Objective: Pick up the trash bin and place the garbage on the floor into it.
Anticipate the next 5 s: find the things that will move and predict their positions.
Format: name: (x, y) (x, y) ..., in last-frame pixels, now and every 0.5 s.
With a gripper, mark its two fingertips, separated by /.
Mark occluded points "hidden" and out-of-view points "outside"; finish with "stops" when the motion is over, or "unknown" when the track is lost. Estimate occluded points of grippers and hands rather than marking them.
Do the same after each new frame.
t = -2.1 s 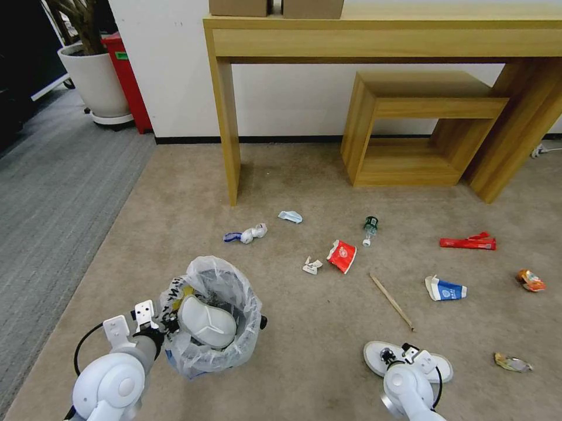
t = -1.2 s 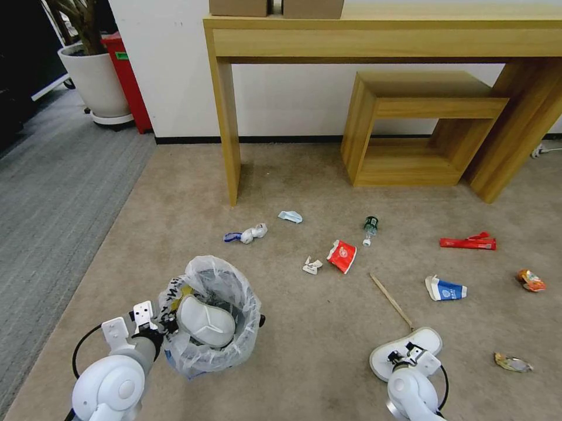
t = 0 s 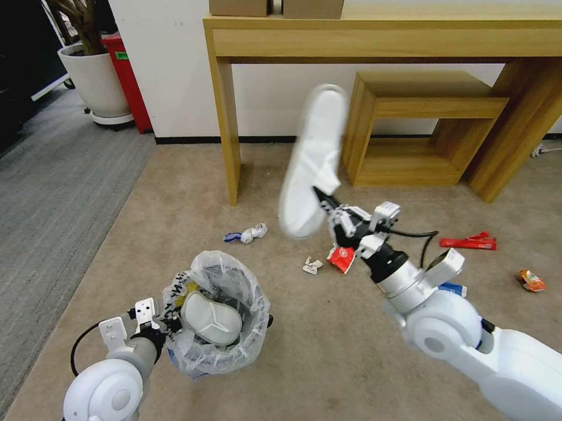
trash bin with plastic liner: (217, 314) (218, 314) (217, 315) (217, 314) (217, 313) (216, 312) (214, 313) (210, 314) (206, 315) (200, 320) (196, 323)
white slipper: (313, 162) (249, 186) (205, 243) (203, 258) (201, 274) (200, 302) (203, 313) (200, 313) (196, 314) (189, 319) (185, 323)
robot's left gripper: (180, 310)/(180, 310) (180, 310)/(180, 310) (179, 308)/(179, 308) (179, 307)/(179, 307) (181, 306)/(181, 306) (181, 304)/(181, 304) (176, 307)/(176, 307) (174, 307)/(174, 307) (169, 309)/(169, 309) (162, 313)/(162, 313) (154, 316)/(155, 316)
robot's right gripper: (312, 190)/(312, 190) (248, 224)/(248, 224) (218, 267)/(218, 267) (214, 286)/(214, 286) (216, 289)/(216, 289) (219, 281)/(210, 301) (275, 206)/(245, 227) (398, 186)/(360, 188) (437, 215)/(396, 212) (438, 237)/(397, 234) (434, 237)/(393, 236)

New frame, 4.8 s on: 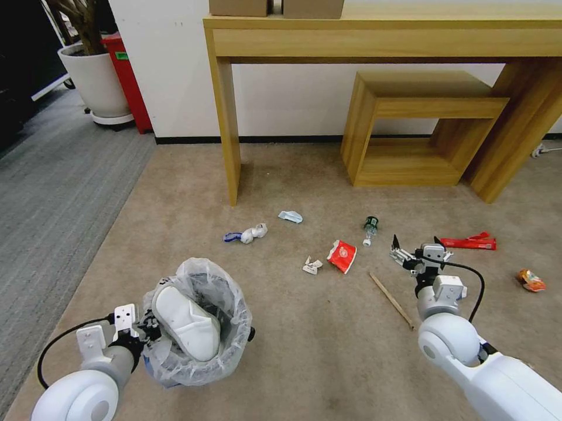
red and white paper wrapper: (342, 256) (342, 256) (344, 256) (351, 256) (352, 256) (352, 256) (353, 262) (358, 279) (362, 297) (363, 303) (363, 304)
crumpled white paper scrap: (312, 266) (312, 266) (314, 266) (321, 266) (322, 266) (322, 266) (323, 271) (326, 290) (329, 309) (329, 315) (329, 315)
robot's right gripper: (435, 239)/(395, 237) (432, 239)/(392, 237) (429, 239)/(390, 237) (427, 238)/(389, 237) (425, 236)/(386, 235) (423, 236)/(384, 235) (420, 238)/(381, 237) stops

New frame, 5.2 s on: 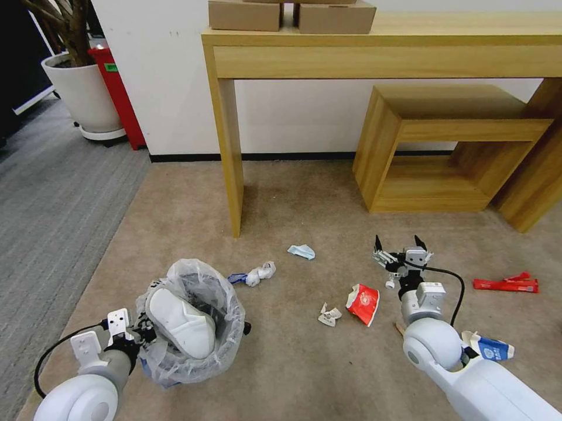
trash bin with plastic liner: (191, 324) (192, 323) (192, 323) (196, 321) (198, 322) (198, 323) (197, 324) (197, 325) (198, 325) (200, 324) (203, 323)
white slipper: (181, 323) (181, 323) (182, 323) (187, 321) (189, 322) (188, 323) (188, 324) (189, 325) (191, 325) (192, 324) (195, 323)
red and white paper wrapper: (363, 304) (365, 310) (367, 317) (367, 317) (367, 317) (366, 315) (365, 314) (365, 313) (370, 316) (374, 302) (342, 244)
crumpled white paper scrap: (329, 316) (331, 322) (332, 329) stops
robot's left gripper: (153, 318)/(154, 318) (154, 318)/(154, 318) (155, 317)/(155, 317) (161, 317)/(161, 317) (162, 318)/(162, 318) (164, 319)/(164, 319) (164, 320)/(164, 320) (161, 322)/(161, 321) (162, 322)/(162, 322) (165, 320)/(165, 320) (166, 320)/(167, 320)
robot's right gripper: (416, 238)/(377, 237) (413, 240)/(375, 239) (400, 263)/(364, 258) (393, 287)/(358, 280) (397, 315)/(364, 306) (388, 318)/(357, 310) (370, 310)/(342, 305) (355, 310)/(330, 305) (362, 314)/(344, 310) (371, 307)/(371, 307) (350, 237)/(350, 237)

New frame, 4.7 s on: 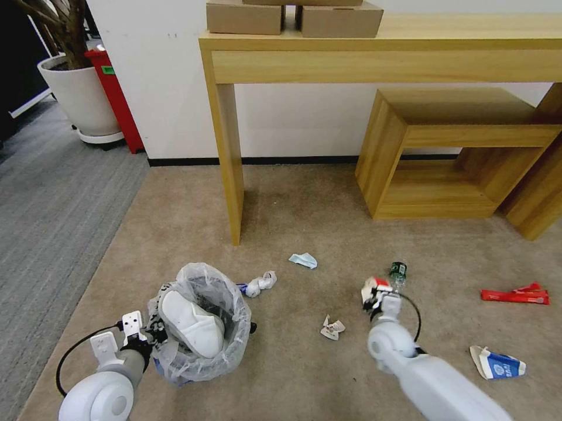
trash bin with plastic liner: (200, 324) (205, 323) (213, 319) (211, 315) (208, 313) (206, 318) (204, 322) (205, 325) stops
white slipper: (192, 324) (197, 323) (204, 319) (203, 314) (200, 311) (198, 316) (196, 320) (198, 323) stops
red and white paper wrapper: (377, 292) (319, 212) (263, 208) (205, 284) (208, 293) (207, 309) (206, 325) (213, 332) stops
robot's left gripper: (164, 321)/(165, 321) (170, 318)/(170, 318) (176, 313)/(176, 313) (174, 309)/(174, 309) (172, 310)/(172, 310) (171, 314)/(172, 314) (169, 318)/(169, 318) (168, 321)/(168, 321) stops
robot's right gripper: (376, 291)/(376, 291) (324, 220)/(324, 220) (272, 223)/(272, 223) (216, 295)/(216, 295) (213, 304)/(213, 304) (214, 301)/(206, 306) (218, 293)/(191, 313) (226, 289)/(191, 313) (293, 242)/(260, 241) (359, 301)/(326, 290) (373, 330)/(341, 316)

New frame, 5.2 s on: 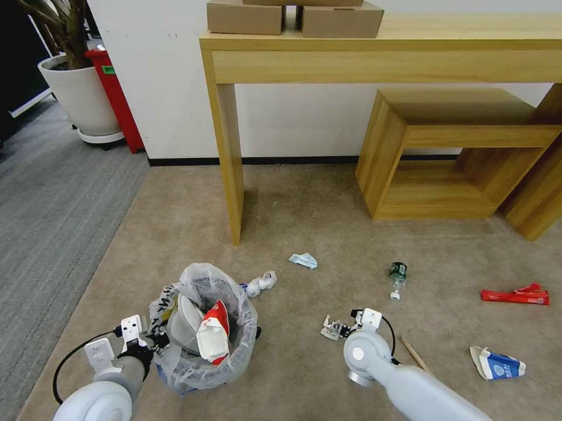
trash bin with plastic liner: (204, 328) (203, 329) (203, 329) (205, 329) (205, 330) (205, 328) (205, 325) (207, 322) (207, 316) (207, 317) (207, 321)
white slipper: (198, 326) (197, 327) (197, 327) (198, 327) (198, 328) (198, 326) (199, 323) (201, 319) (200, 315) (200, 317) (197, 320)
red and white paper wrapper: (213, 333) (213, 333) (215, 333) (216, 333) (216, 333) (216, 332) (217, 328) (219, 325) stops
crumpled white paper scrap: (332, 329) (332, 329) (332, 329) (332, 329) (332, 329) (327, 289) (274, 212) (198, 254) (177, 282) (202, 305) (198, 311)
robot's left gripper: (167, 324)/(167, 324) (166, 325)/(166, 325) (166, 325)/(166, 325) (167, 325)/(167, 325) (168, 325)/(168, 325) (168, 324)/(168, 324) (169, 320)/(169, 320) (170, 316)/(170, 316) (169, 311)/(170, 311) (170, 313)/(170, 312) (170, 317)/(170, 316)
robot's right gripper: (370, 337)/(338, 324) (351, 340)/(321, 328) (348, 335)/(321, 325) (340, 334)/(324, 328) (334, 330)/(333, 329) (328, 291)/(328, 291) (269, 212)/(269, 212) (199, 258)/(198, 258) (185, 285)/(185, 285) (207, 305)/(207, 305) (195, 314)/(194, 314)

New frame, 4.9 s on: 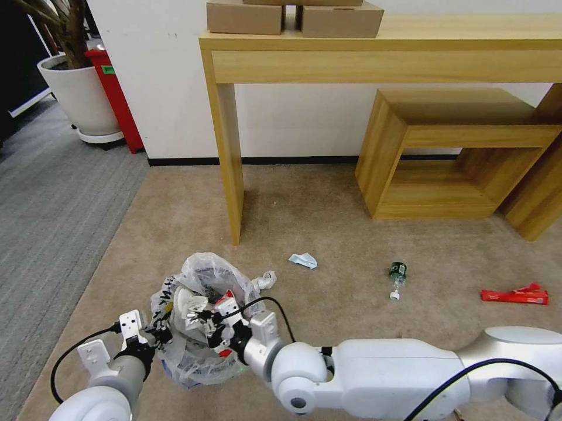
trash bin with plastic liner: (207, 320) (206, 322) (203, 324) (201, 326) (200, 323) (201, 318) (201, 321) (200, 330) stops
white slipper: (198, 319) (197, 321) (195, 323) (194, 326) (193, 323) (193, 318) (193, 321) (192, 330) stops
red and white paper wrapper: (220, 324) (220, 326) (219, 328) (217, 330) (216, 327) (217, 321) (217, 324) (216, 333) stops
crumpled white paper scrap: (198, 311) (198, 310) (199, 305) (197, 306) (196, 304) (196, 298) (196, 301) (196, 310) stops
robot's left gripper: (171, 316)/(171, 316) (169, 318)/(169, 318) (166, 320)/(167, 320) (165, 323)/(165, 323) (163, 322)/(164, 321) (160, 313)/(160, 312) (163, 314)/(163, 314) (162, 327)/(162, 327) stops
robot's right gripper: (198, 312)/(198, 312) (203, 310)/(200, 312) (216, 300)/(193, 314) (224, 293)/(187, 315) (263, 194)/(228, 202) (381, 160)/(348, 152) (417, 213)/(379, 205) (425, 240)/(386, 231) (425, 246)/(386, 236) (420, 243)/(381, 234) (413, 239)/(376, 231)

